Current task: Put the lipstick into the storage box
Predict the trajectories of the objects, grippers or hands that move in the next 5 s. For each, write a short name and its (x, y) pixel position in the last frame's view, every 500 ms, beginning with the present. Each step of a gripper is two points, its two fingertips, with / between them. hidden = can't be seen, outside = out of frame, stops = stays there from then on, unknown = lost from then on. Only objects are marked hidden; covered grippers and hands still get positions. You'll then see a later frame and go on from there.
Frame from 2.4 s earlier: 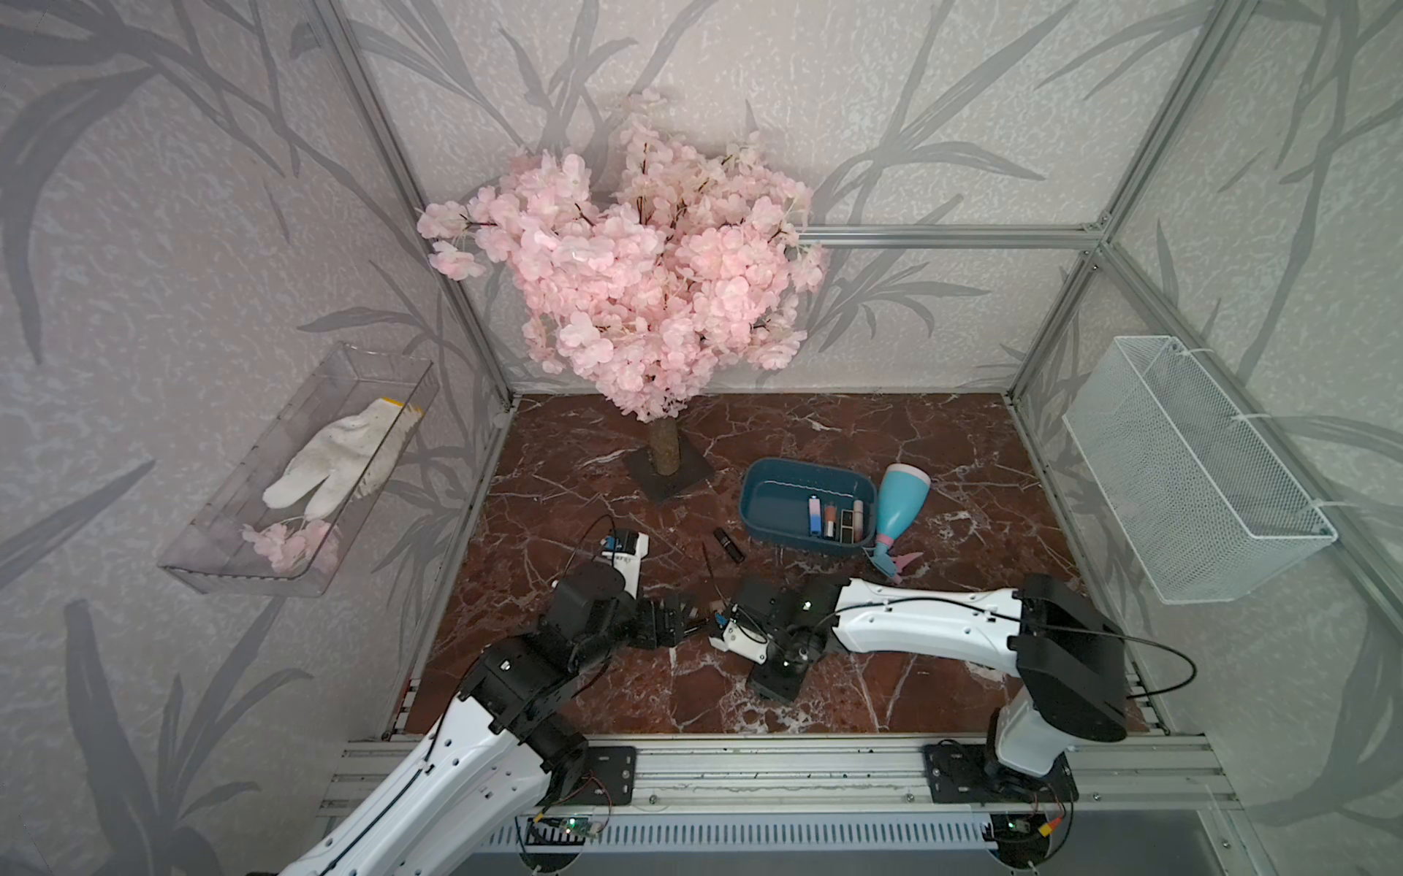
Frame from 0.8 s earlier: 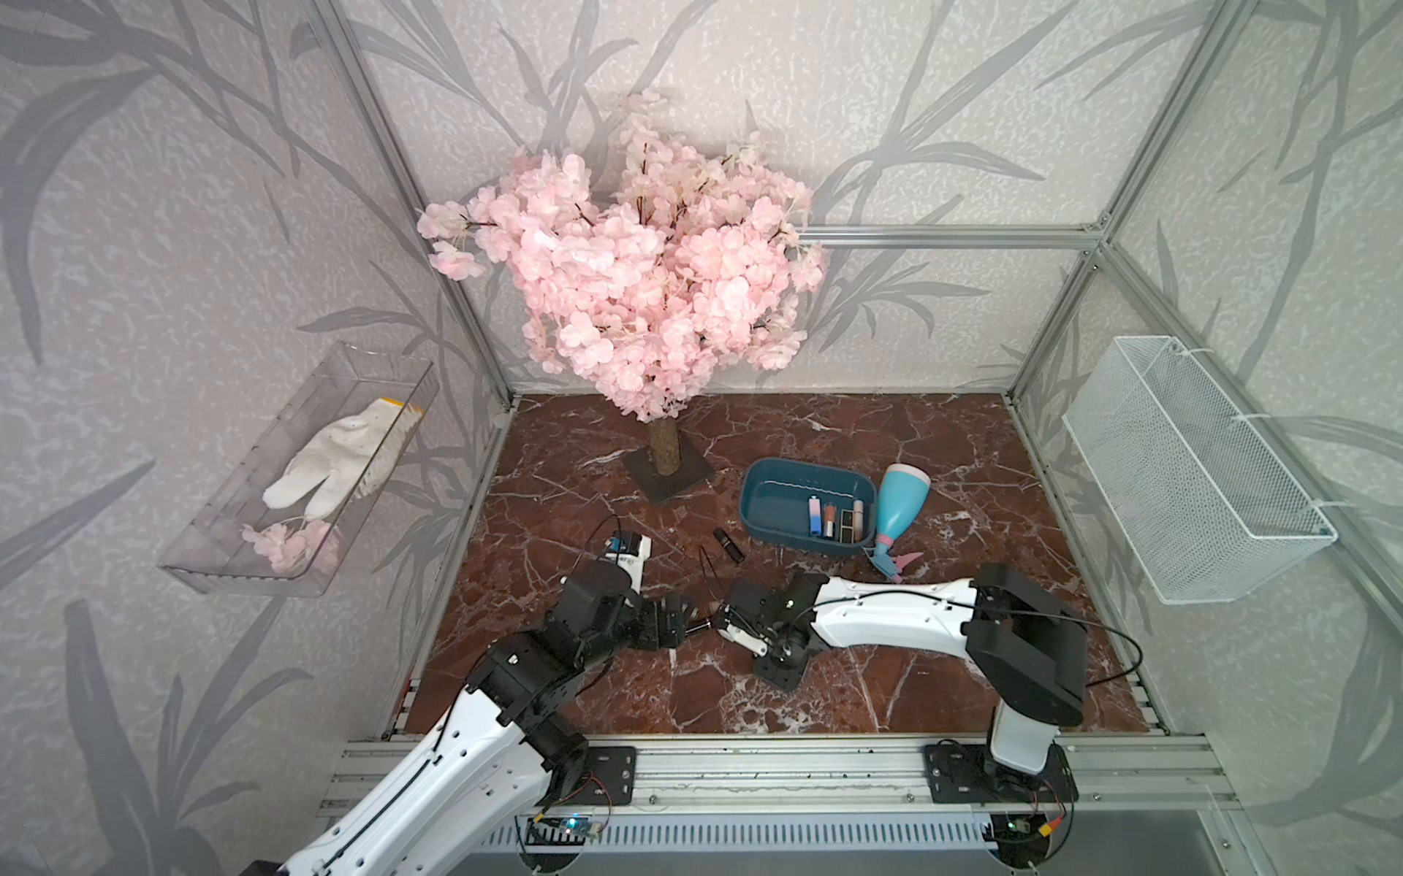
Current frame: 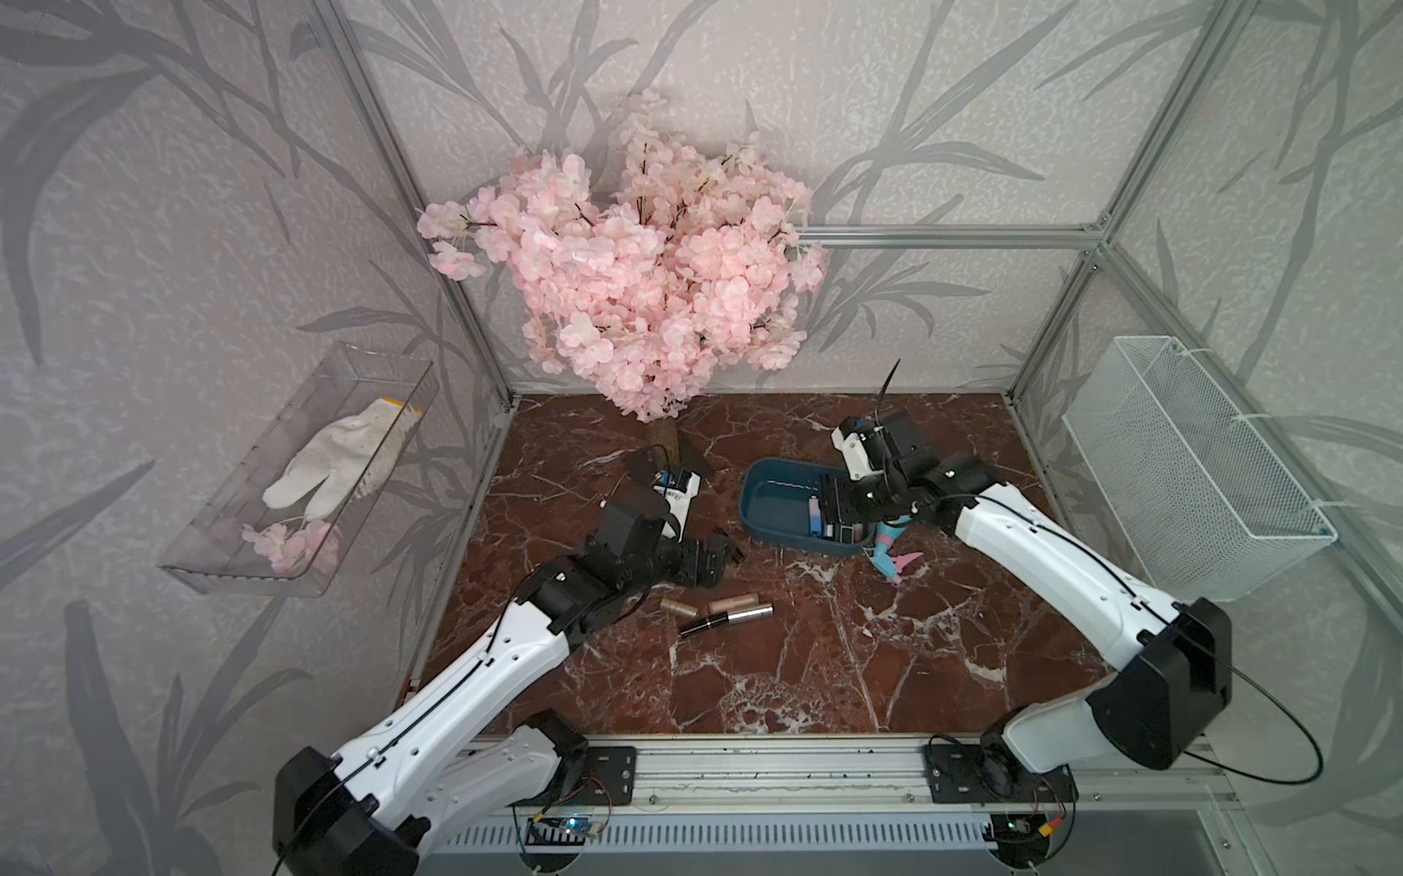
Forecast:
robot's left gripper: (685, 532)/(735, 545) (708, 528)/(754, 547) (703, 527)/(751, 546) (700, 527)/(747, 545) (696, 531)/(743, 548) (693, 532)/(740, 549) (677, 533)/(729, 542) (662, 548)/(716, 542) (619, 595)/(674, 569) (637, 631)/(678, 584) (652, 643)/(680, 593)
robot's right gripper: (820, 505)/(831, 505) (796, 512)/(807, 514) (794, 509)/(805, 510) (797, 508)/(808, 507) (799, 508)/(811, 507) (802, 512)/(816, 510) (807, 497)/(828, 495) (766, 535)/(786, 529) (737, 579)/(755, 567) (767, 579)/(785, 563) (768, 585)/(785, 563)

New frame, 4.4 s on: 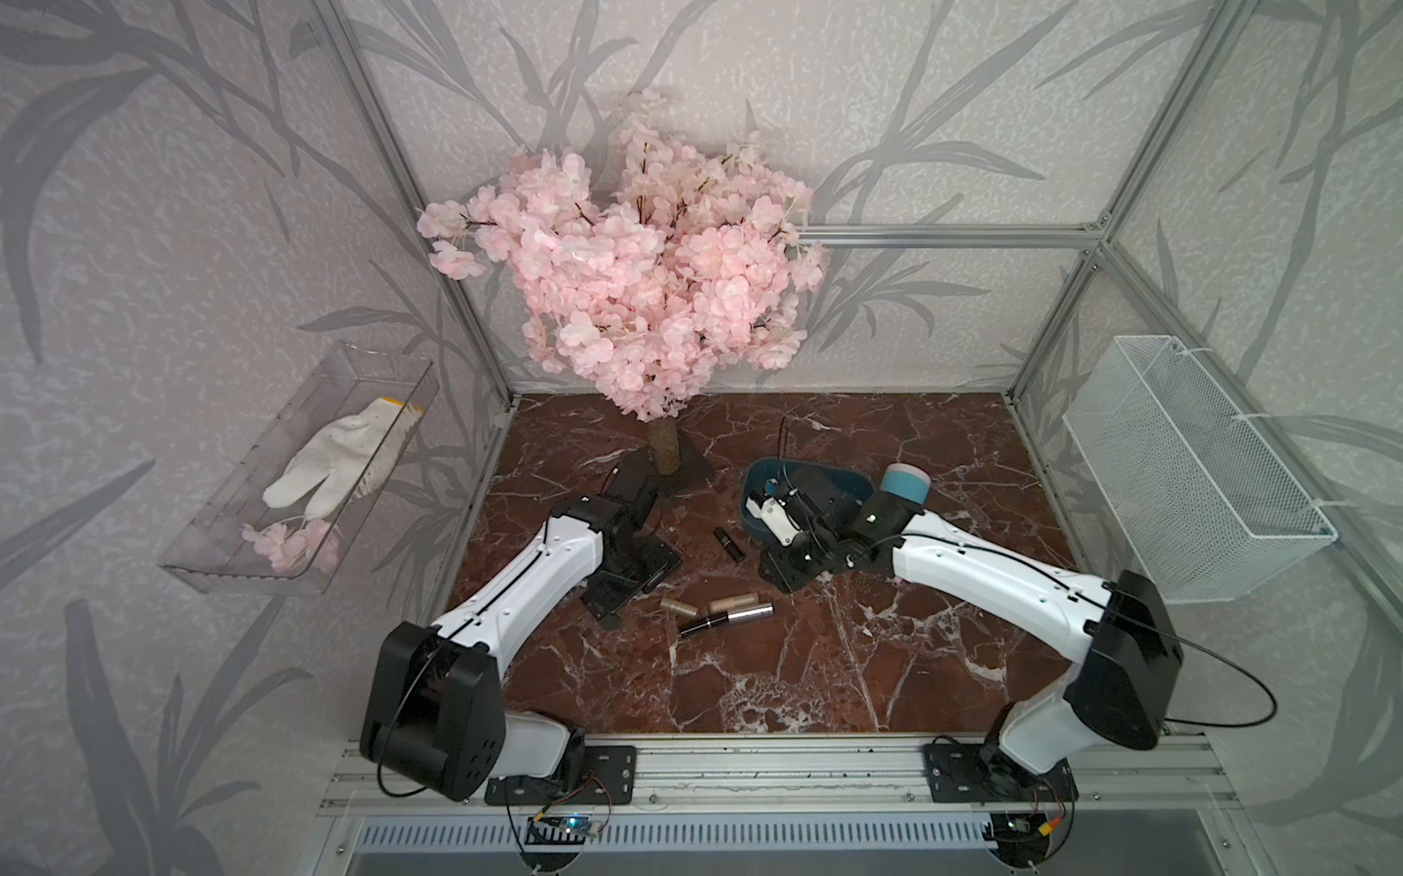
gold lipstick: (680, 607) (680, 607) (680, 607) (681, 607) (682, 600) (683, 579) (716, 539) (748, 498) (768, 489) (784, 504) (794, 513)
robot's left gripper: (625, 624)/(671, 580) (651, 644)/(681, 594) (658, 636)/(679, 597) (670, 619)/(680, 598) (675, 609)/(681, 599) (673, 577)/(681, 568) (711, 531)/(722, 528) (747, 487)/(759, 486) (770, 480)/(780, 481) (788, 495)/(799, 496) (795, 503)/(805, 505)
robot's right gripper: (761, 576)/(780, 562) (770, 586)/(787, 564) (767, 582)/(785, 560) (769, 579)/(787, 558) (771, 578)/(789, 556) (792, 545)/(813, 531) (812, 534)/(833, 524) (832, 532)/(854, 523) (839, 528)/(861, 521) stops

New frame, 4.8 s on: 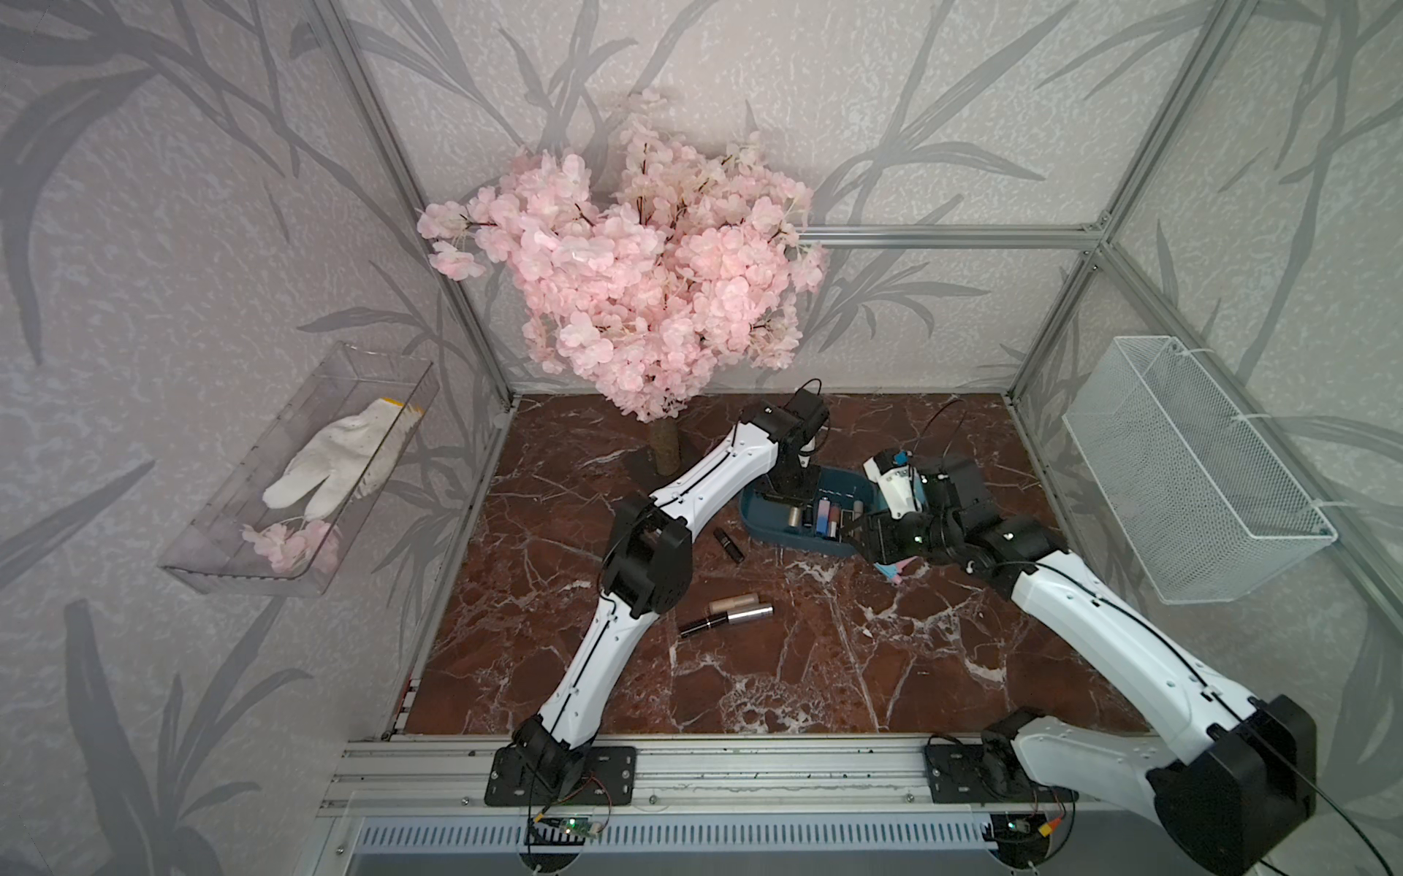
robot's left gripper: (794, 503)/(805, 505) (792, 505)/(803, 507) (791, 513)/(803, 515) (789, 511)/(811, 514) (787, 495)/(818, 499) (759, 525)/(801, 531) (672, 569)/(729, 565) (633, 601)/(692, 586) (628, 599)/(685, 581) (629, 582)/(685, 565) (627, 579)/(682, 563)
robot's right gripper: (843, 533)/(866, 526) (846, 535)/(869, 528) (848, 537)/(871, 530) (848, 537)/(872, 531) (846, 534)/(869, 528) (835, 542)/(858, 534) (781, 581)/(800, 566) (764, 665)/(768, 639) (773, 653)/(775, 624) (761, 638)/(763, 609) (765, 633)/(767, 605)

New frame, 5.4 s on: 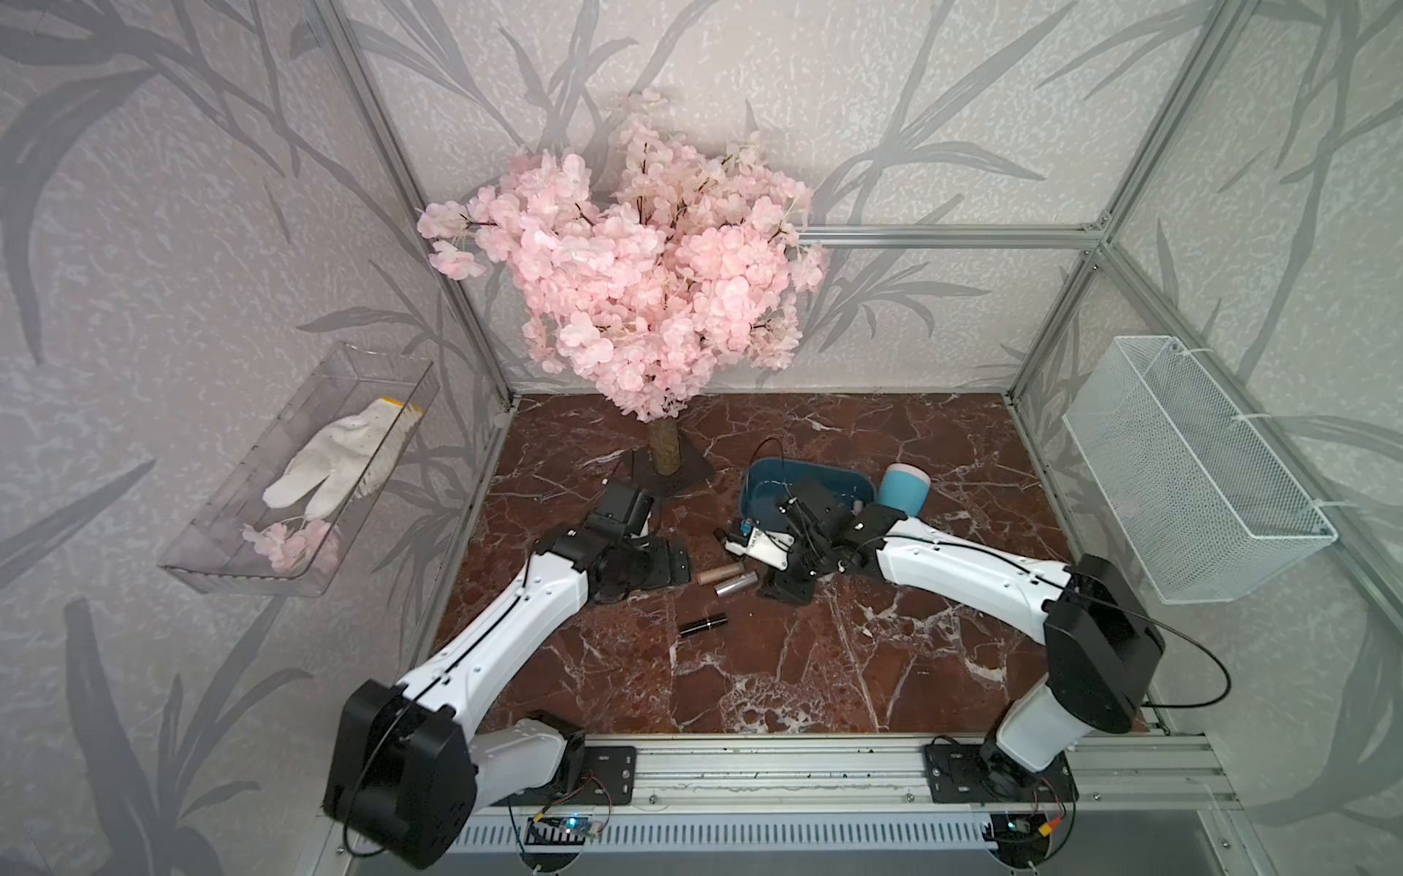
black lipstick: (728, 543) (728, 543) hidden hidden hidden hidden hidden hidden hidden hidden (800, 512)
robot's left gripper: (635, 579)/(690, 567) (659, 552)/(709, 551) (620, 566)/(673, 554) (617, 570)/(671, 557) (614, 569)/(669, 556) (613, 570)/(668, 558) (613, 571)/(668, 558) (620, 568)/(674, 554) stops
robot's right gripper: (759, 595)/(767, 568) (761, 603)/(768, 577) (710, 572)/(719, 548) (721, 564)/(734, 543) (721, 557)/(734, 538) (720, 554)/(729, 542) (720, 554)/(727, 546) (730, 509)/(740, 503) (802, 490)/(812, 491) (800, 504)/(811, 505) (797, 505)/(811, 506)

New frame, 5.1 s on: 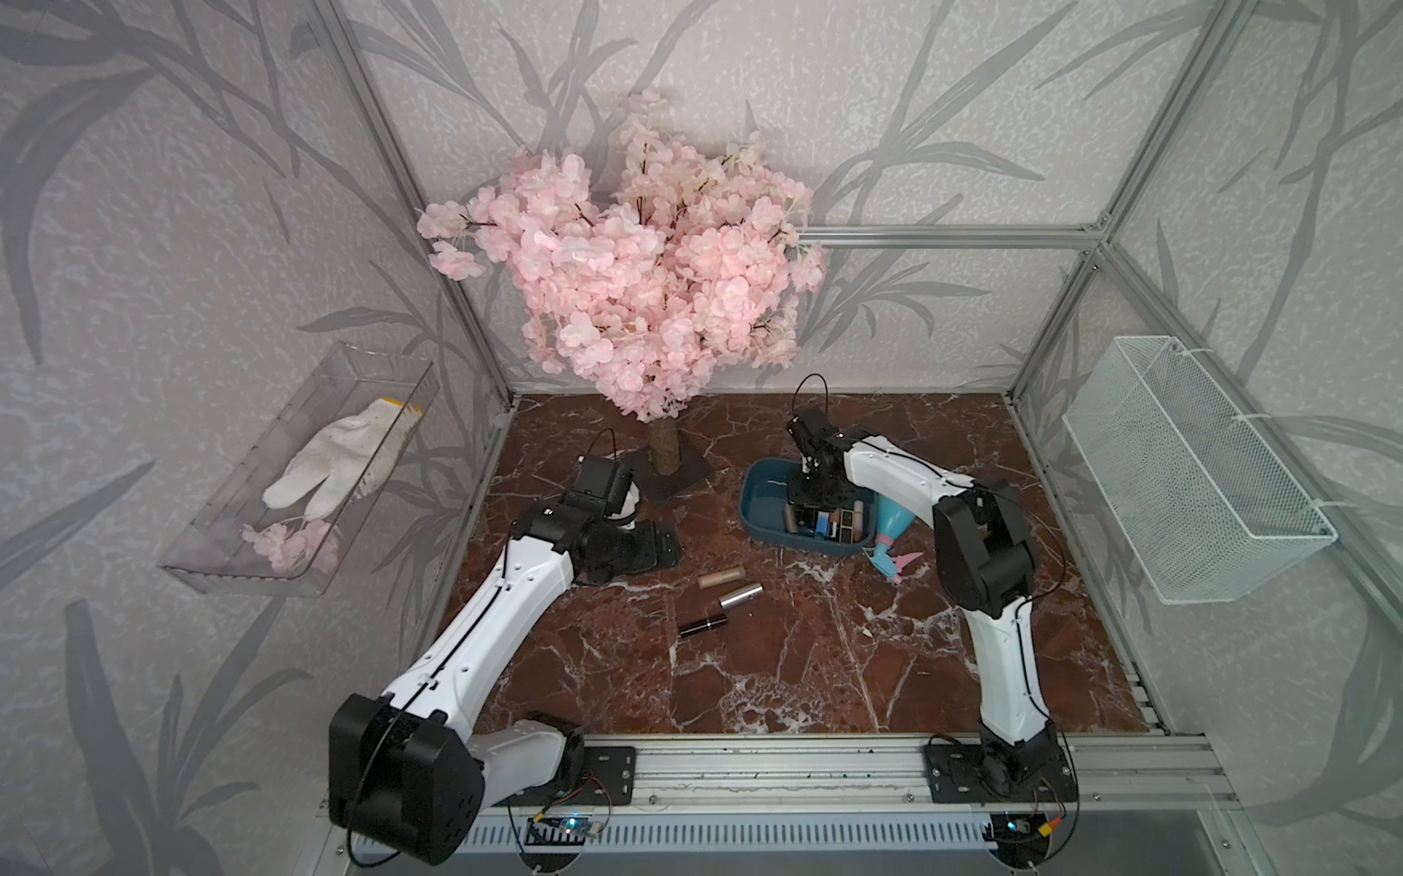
gold lipstick: (791, 517) (774, 517) (761, 517) stops
black lipstick: (800, 512) (784, 511) (772, 510) stops
robot's left gripper: (628, 568)/(682, 554) (627, 568)/(681, 554) (640, 571)/(694, 567) (663, 574)/(708, 600) (675, 568)/(698, 614) (693, 551)/(708, 585) (702, 552)/(715, 584) (711, 568)/(720, 592) (715, 573)/(719, 583) (713, 574)/(718, 584) (719, 550)/(728, 558)
robot's right gripper: (796, 505)/(812, 505) (797, 497)/(815, 498) (782, 492)/(799, 490) (814, 511)/(830, 503) (823, 563)/(837, 546) (825, 585)/(837, 567) (825, 581)/(838, 563) (826, 578)/(840, 560) (830, 574)/(845, 556) stops

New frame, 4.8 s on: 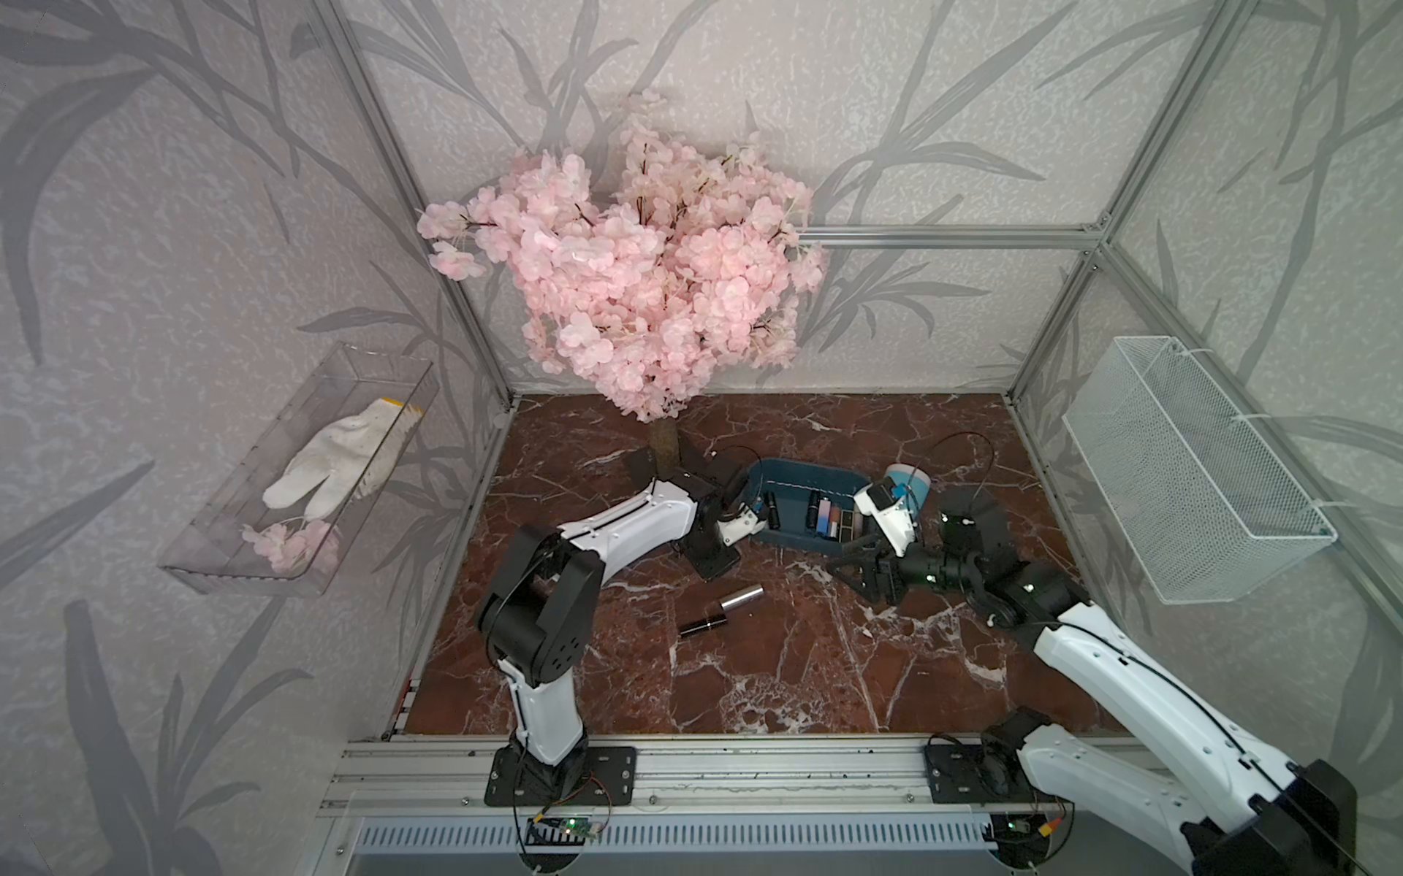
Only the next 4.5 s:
nude pink lip gloss tube: hidden (767, 480) hidden hidden hidden hidden hidden hidden hidden (791, 504)
robot's left gripper: (714, 565)/(721, 573) (748, 509)/(758, 513) (781, 486)/(792, 485) (796, 492)/(806, 491) (797, 508)/(807, 507) (799, 508)/(809, 507) (796, 510)/(813, 507) (797, 504)/(817, 501) (781, 494)/(806, 495) (686, 556)/(728, 565)
robot's right gripper: (828, 567)/(844, 549) (842, 564)/(860, 546) (874, 575)/(897, 554) (884, 582)/(908, 562) (897, 593)/(922, 573) (901, 595)/(927, 576) (907, 600)/(934, 581) (901, 596)/(927, 577) (854, 574)/(875, 554) (793, 569)/(803, 541)

